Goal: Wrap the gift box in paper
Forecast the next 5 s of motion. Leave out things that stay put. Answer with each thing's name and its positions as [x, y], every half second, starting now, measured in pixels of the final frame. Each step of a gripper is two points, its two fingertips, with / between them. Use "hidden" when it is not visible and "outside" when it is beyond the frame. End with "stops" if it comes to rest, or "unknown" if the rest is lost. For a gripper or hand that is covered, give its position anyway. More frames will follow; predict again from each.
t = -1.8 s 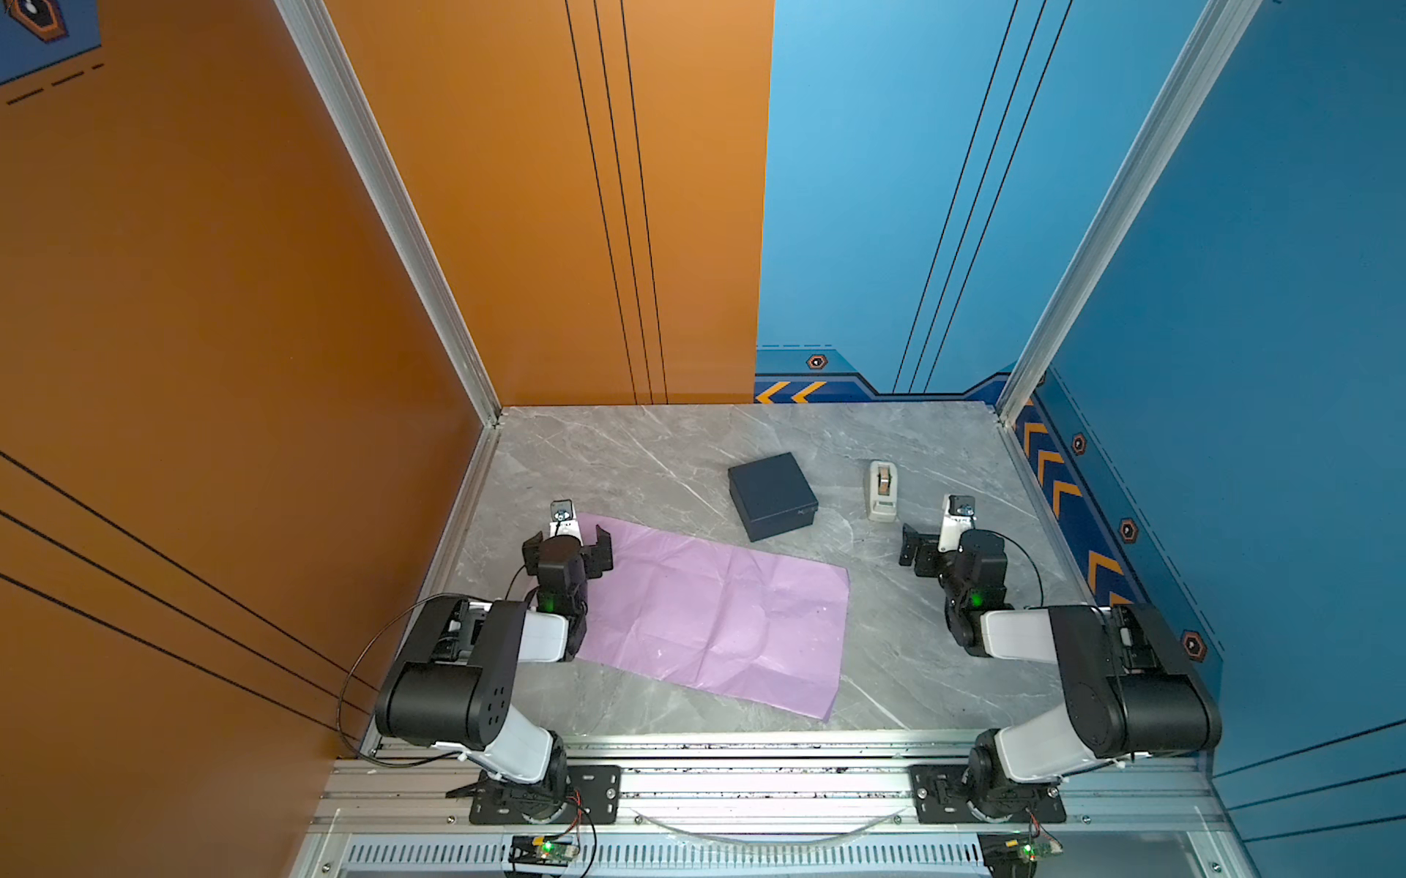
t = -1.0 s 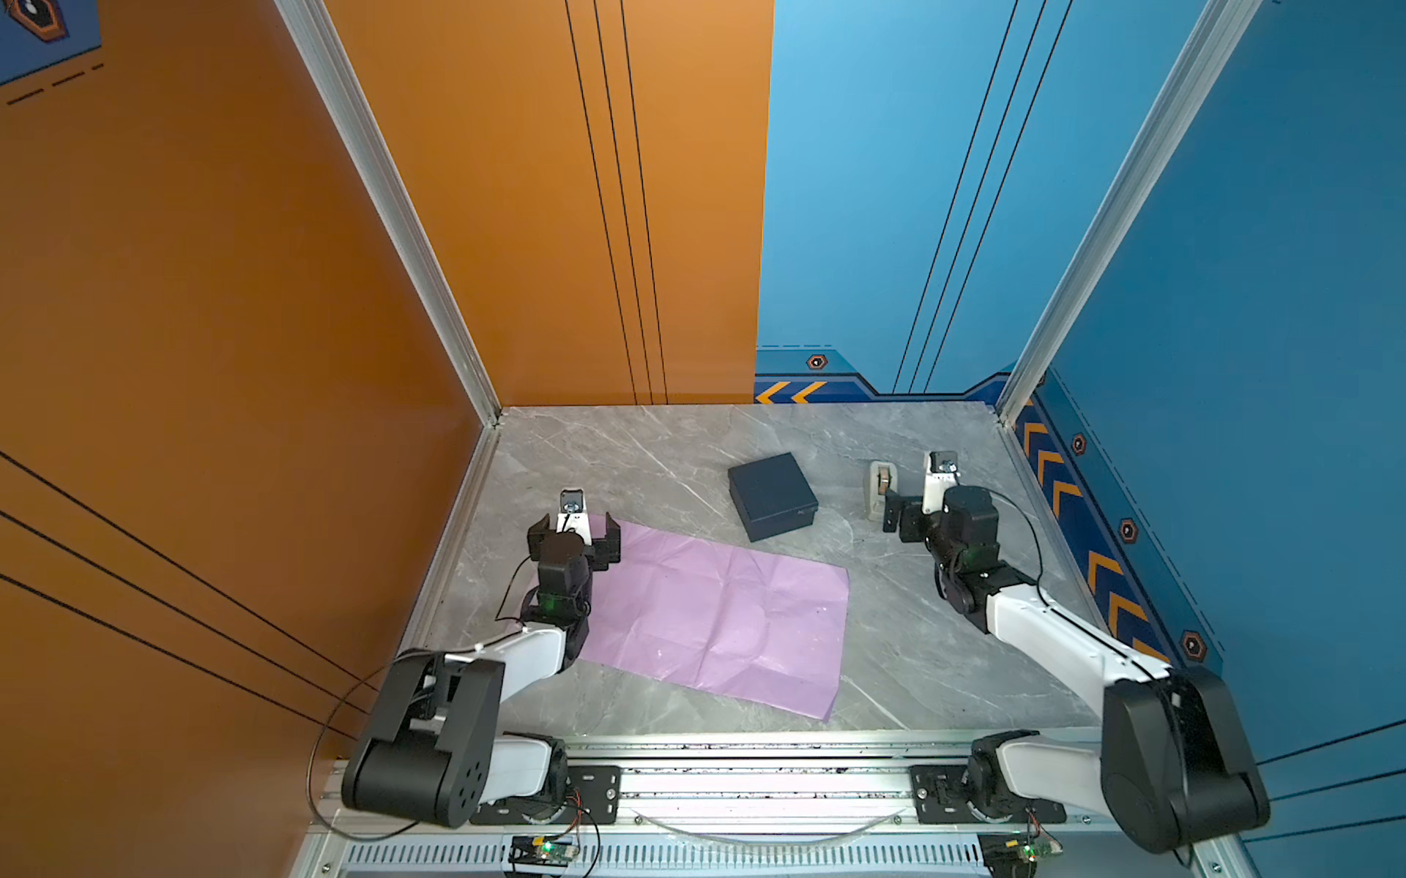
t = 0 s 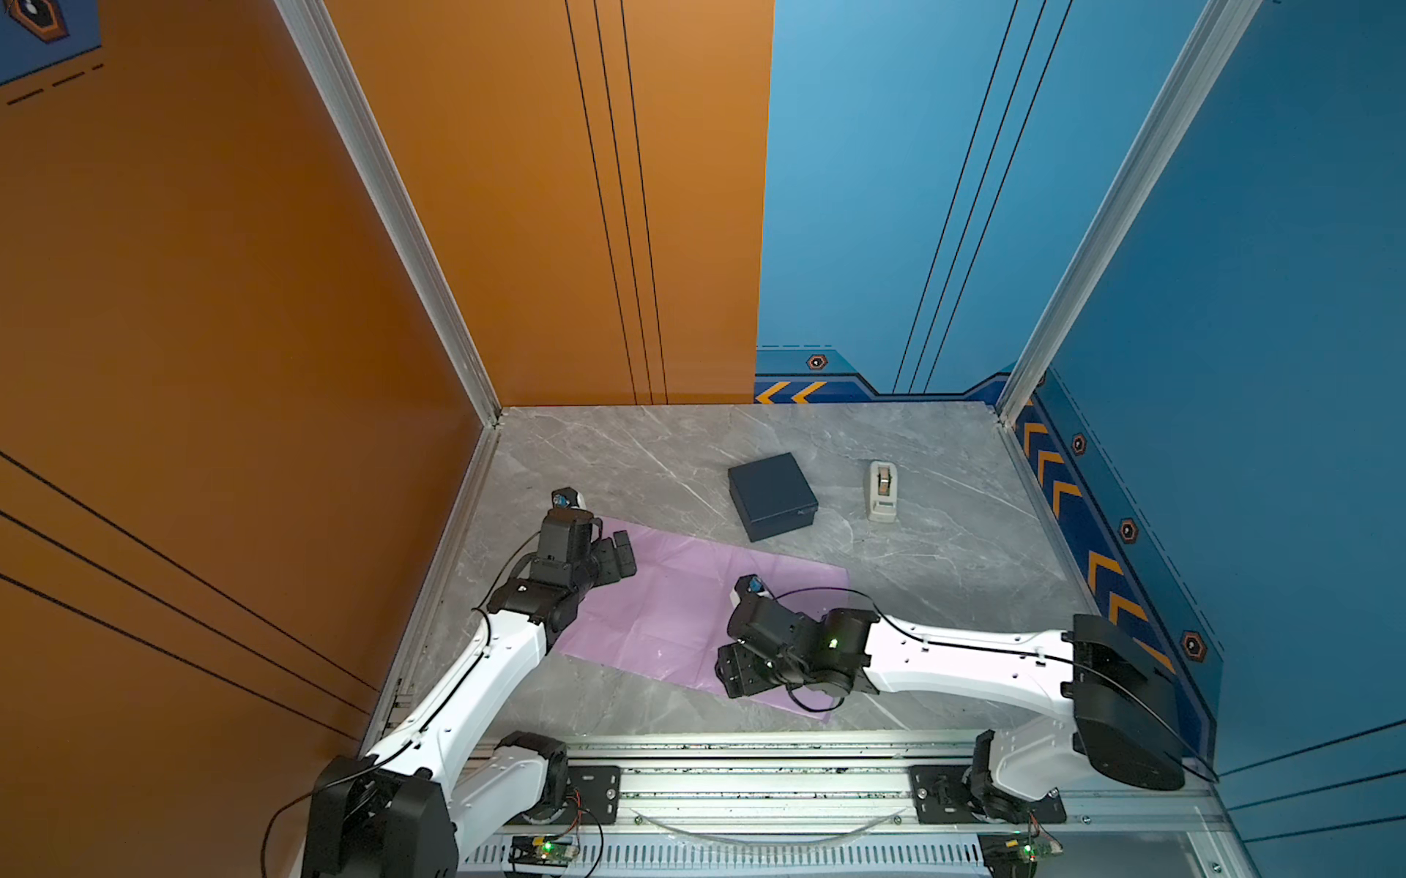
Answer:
purple wrapping paper: [703, 610] [703, 610] [701, 607] [713, 618] [718, 623] [718, 623] [769, 619] [786, 621] stops
robot's left gripper: [573, 555]/[626, 542] [577, 556]/[629, 543] [582, 560]/[633, 548] [580, 572]/[630, 555] [539, 616]/[582, 580] [538, 611]/[578, 574] [575, 578]/[617, 549] [640, 533]/[683, 513] [718, 507]/[748, 494] [739, 493]/[757, 485] [743, 491]/[760, 484]
robot's right gripper: [717, 673]/[758, 661] [710, 721]/[751, 708] [735, 691]/[779, 689] [809, 662]/[854, 668] [765, 598]/[807, 603] [783, 583]/[822, 593] [837, 577]/[875, 596] [846, 543]/[890, 560] [792, 484]/[825, 491] [784, 493]/[802, 498] [790, 495]/[805, 500]

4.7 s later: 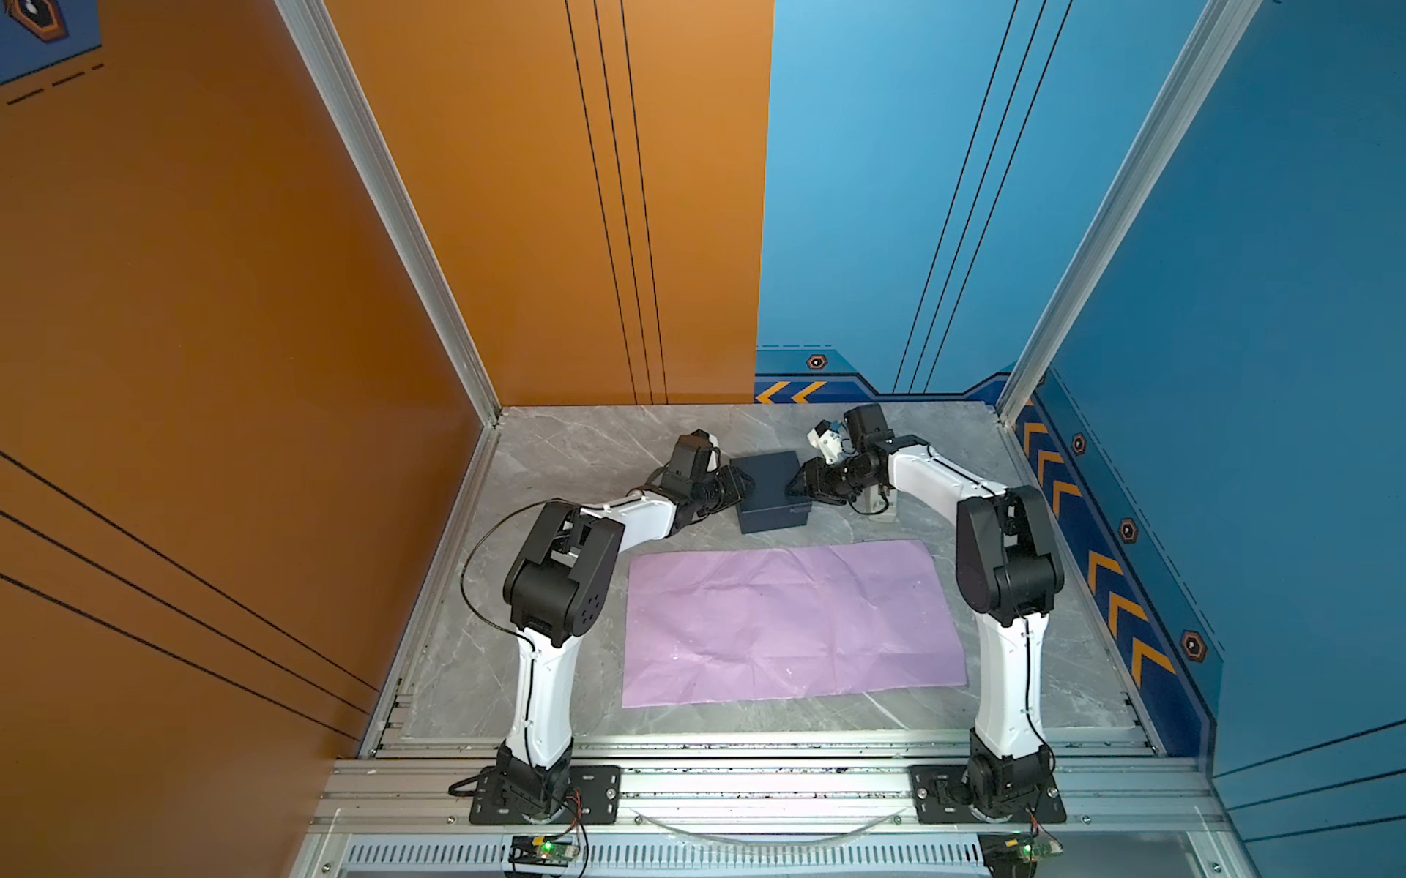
dark blue gift box: [769, 492] [778, 498] [791, 523] [799, 570] [800, 593] [796, 603] stops
robot's left gripper: [740, 490]/[756, 483] [748, 494]/[765, 487] [759, 521]/[777, 513] [764, 569]/[784, 562] [763, 592]/[783, 585] [756, 600]/[777, 594] [751, 607]/[772, 600] [751, 609]/[772, 603] [739, 612]/[774, 602] [645, 610]/[678, 592] [661, 618]/[692, 602]
robot's right gripper: [786, 492]/[801, 496] [795, 498]/[811, 503] [810, 525]/[827, 530] [818, 581]/[837, 584] [819, 605]/[839, 609] [814, 611]/[834, 614] [810, 612]/[830, 615] [811, 617]/[831, 620] [815, 599]/[853, 607] [922, 569]/[961, 599] [861, 573]/[899, 591]

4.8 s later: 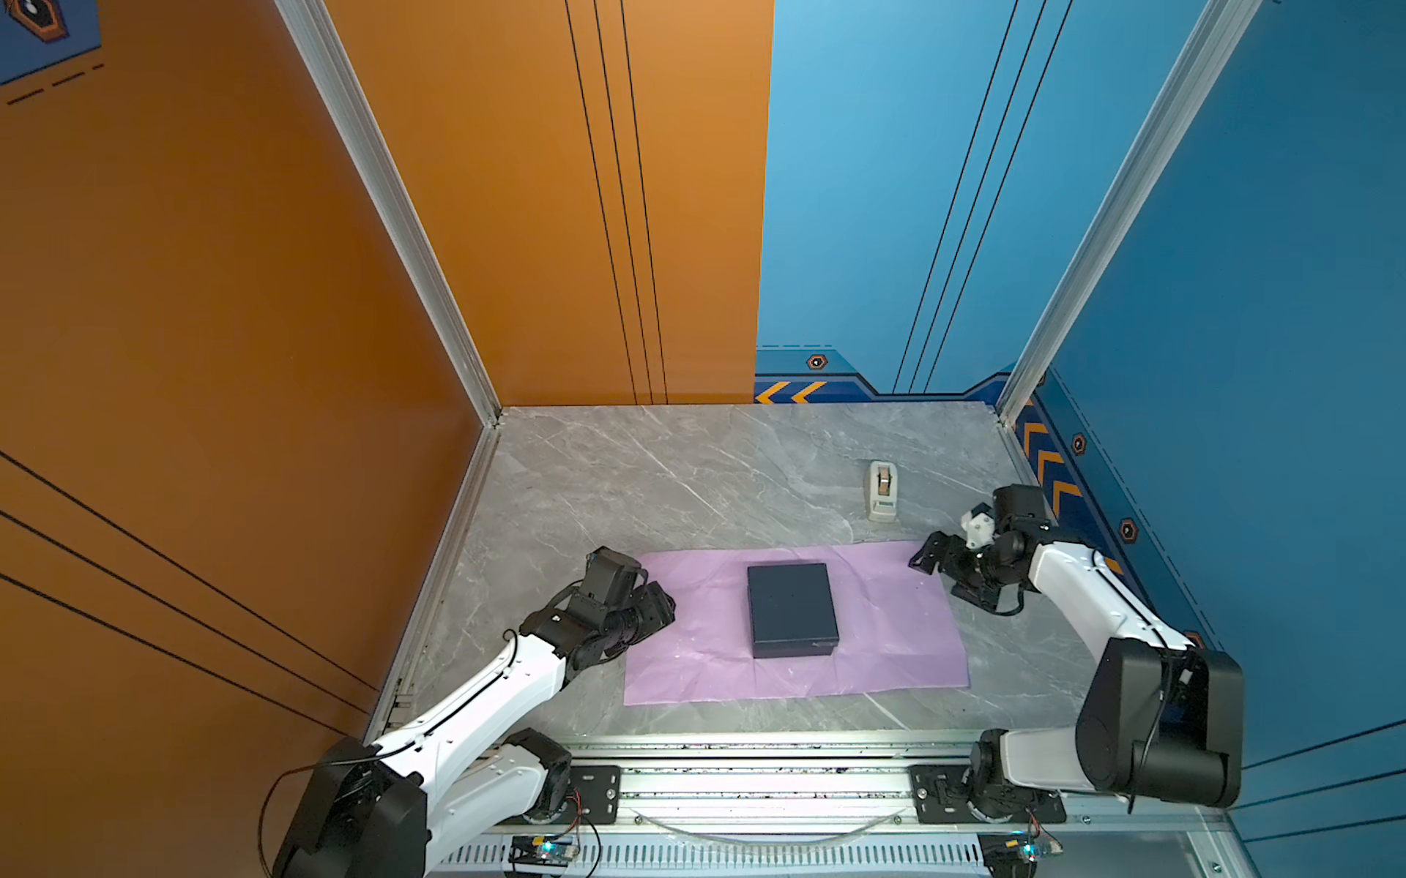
robot's left gripper: [642, 622]/[673, 604] [694, 607]/[725, 594] [683, 609]/[713, 595] [677, 603]/[706, 588] [671, 592]/[699, 578] [672, 588]/[699, 575] stops
robot's right gripper: [908, 564]/[948, 589] [836, 590]/[876, 604] [912, 571]/[952, 598] [902, 567]/[938, 590] [878, 559]/[905, 582] [879, 564]/[908, 587] [885, 578]/[919, 602] [881, 561]/[911, 584] [878, 554]/[905, 577] [874, 526]/[900, 546] [907, 546]/[952, 564]

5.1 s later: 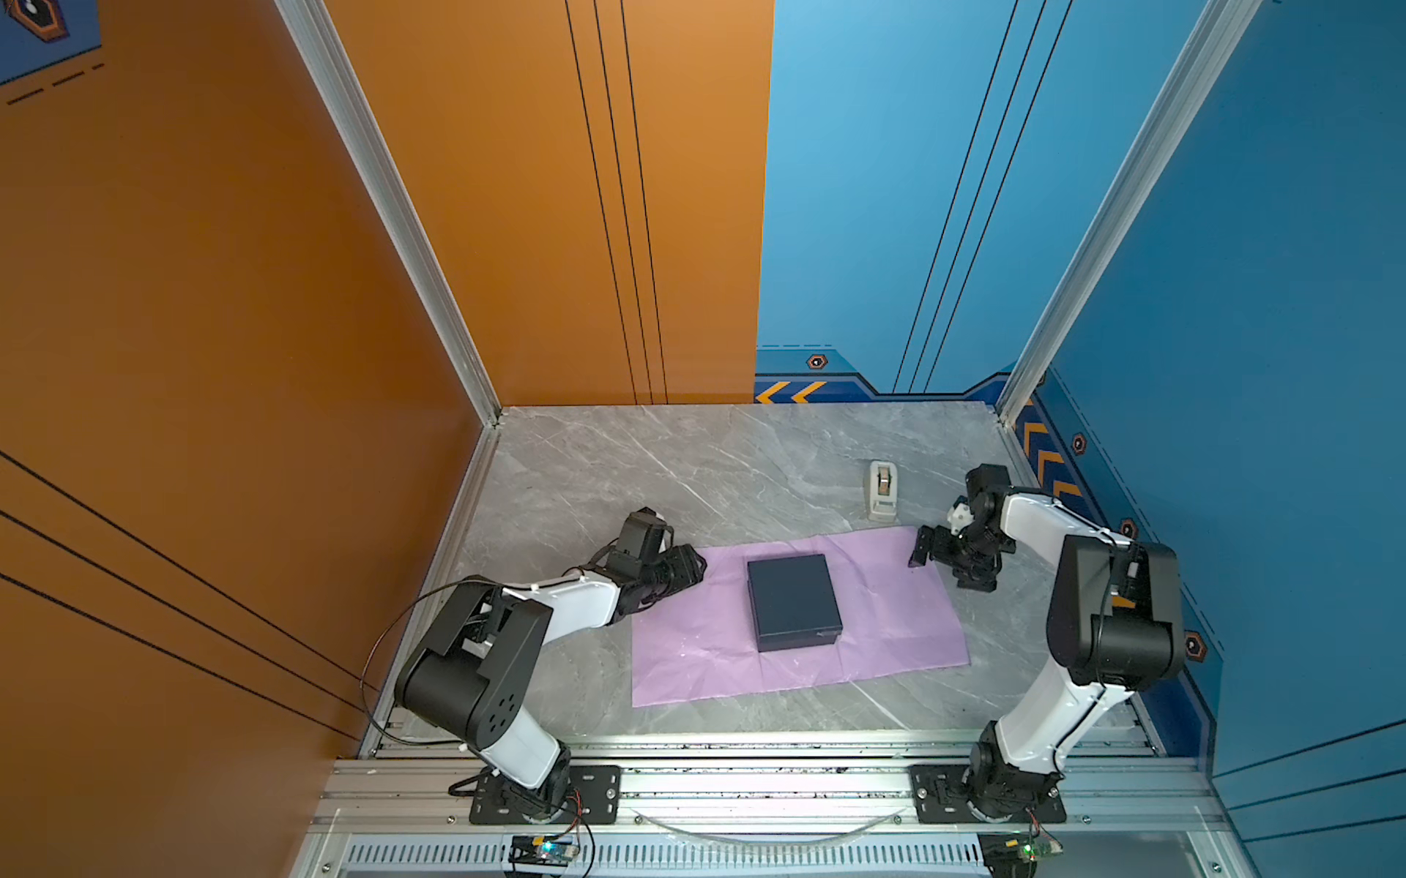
purple wrapping paper: [793, 612] [791, 611] [789, 611] [792, 610] [793, 610] [791, 610] [778, 610] [758, 615] [751, 615] stops
robot's left gripper: [676, 577]/[703, 565] [676, 574]/[702, 562] [676, 574]/[702, 563] [676, 574]/[702, 563] [674, 575]/[701, 564] [669, 576]/[697, 565] [661, 586]/[690, 575] [658, 589]/[688, 578] [667, 573]/[696, 562] [686, 560]/[713, 549] [719, 576]/[742, 569]
robot's right gripper: [910, 565]/[957, 585] [870, 539]/[897, 562] [860, 529]/[877, 543] [886, 561]/[902, 573] [900, 559]/[915, 569] [914, 561]/[916, 562] [870, 552]/[871, 552] [822, 547]/[823, 548] [771, 568]/[772, 568] [740, 576]/[758, 583] [743, 580]/[754, 584]

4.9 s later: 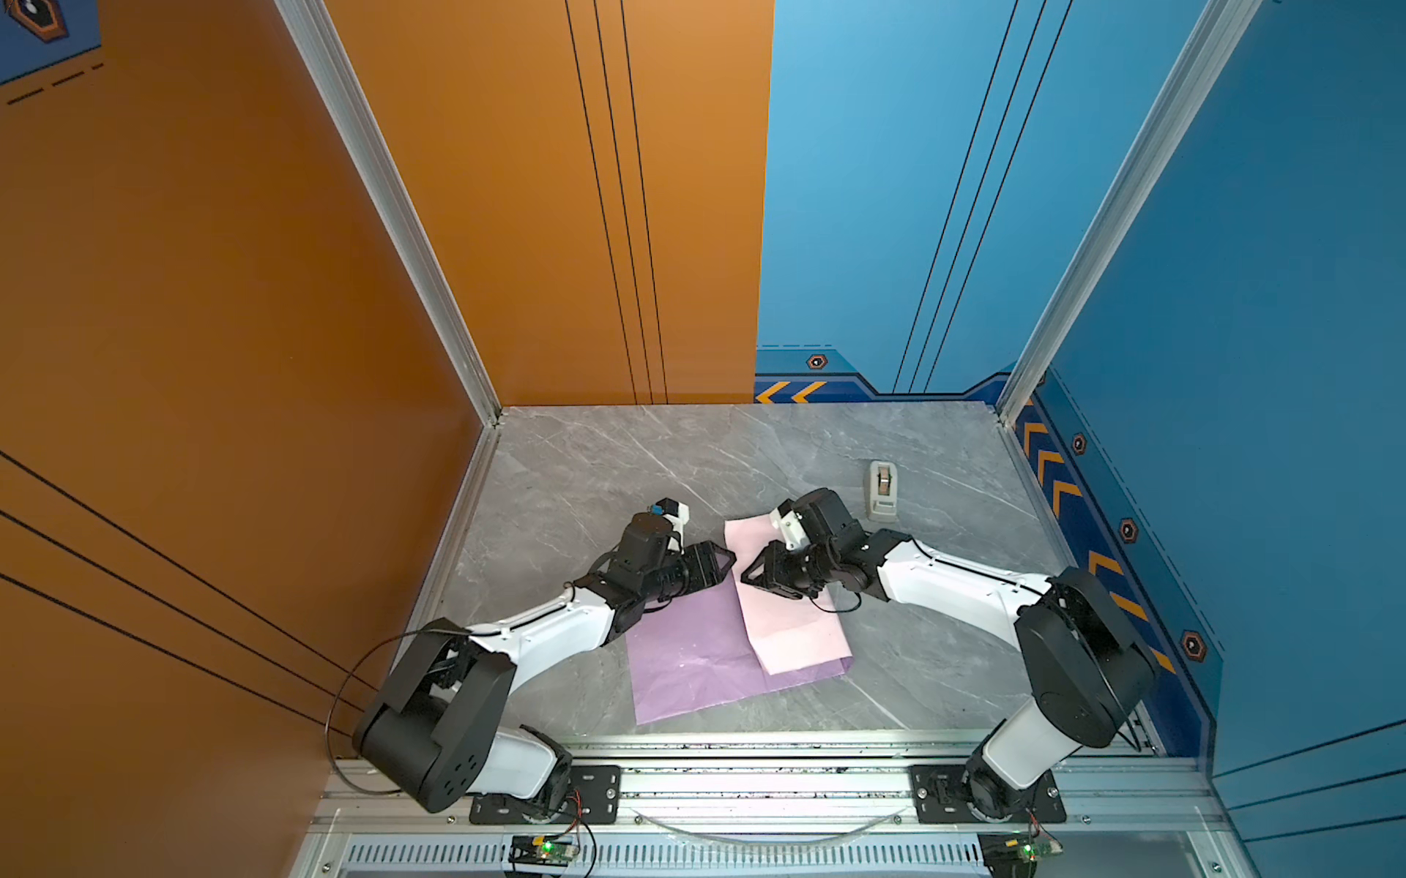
purple wrapping paper: [745, 612] [745, 612] [745, 612] [745, 612] [745, 610] [744, 593] [743, 576] stops
dark blue gift box: [791, 599] [791, 599] [790, 599] [789, 599] [789, 597] [789, 585] [789, 572] stops
robot's left gripper: [710, 567]/[735, 558] [729, 575]/[745, 569] [727, 576]/[746, 571] [738, 583]/[764, 576] [749, 595]/[767, 590] [757, 564]/[774, 560] [664, 567]/[688, 554] [631, 629]/[655, 611] [655, 587]/[674, 570] [615, 588]/[639, 570] [652, 564]/[673, 549]
robot's right gripper: [743, 579]/[754, 584] [755, 573]/[778, 579] [808, 585]/[839, 590] [803, 599]/[831, 603] [802, 598]/[828, 604] [809, 576]/[833, 584] stops

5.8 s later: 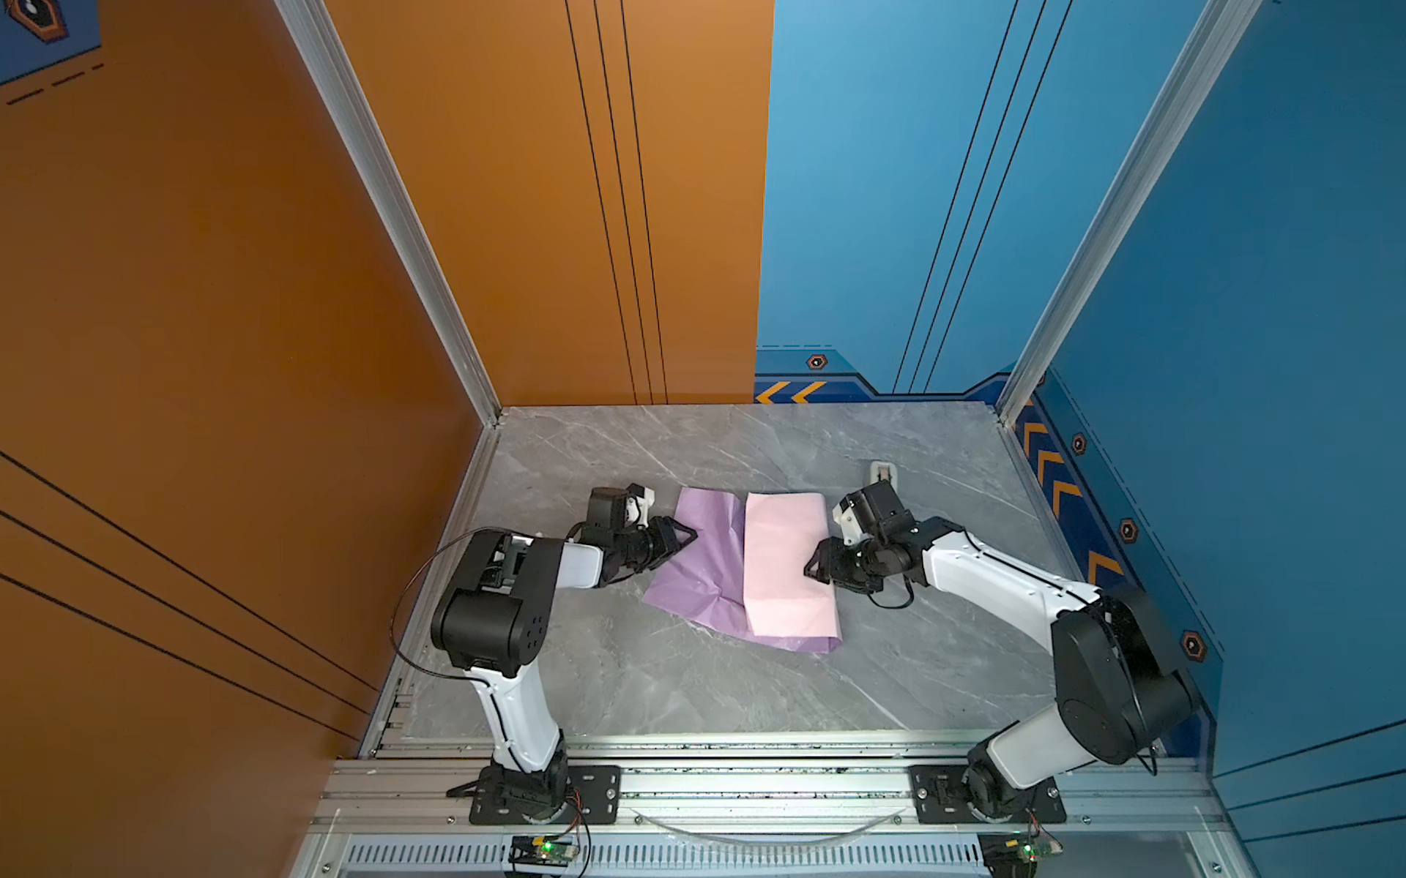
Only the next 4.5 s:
purple wrapping paper: [751, 569] [751, 569] [749, 570] [746, 569] [745, 573] [758, 570] [773, 569] [785, 571] stops
robot's left gripper: [683, 544]/[697, 534] [684, 549]/[698, 539] [681, 533]/[698, 524] [680, 536]/[696, 528] [670, 560]/[686, 552] [669, 560]/[670, 560] [743, 537]/[744, 538] [796, 565]/[797, 565] stops
robot's right gripper: [806, 572]/[831, 579] [807, 572]/[831, 579] [807, 572]/[831, 579] [807, 572]/[831, 579] [808, 573]/[832, 579] [808, 574]/[832, 580] [808, 572]/[831, 579] [807, 571]/[831, 578] [824, 540]/[860, 557] [807, 525]/[844, 544]

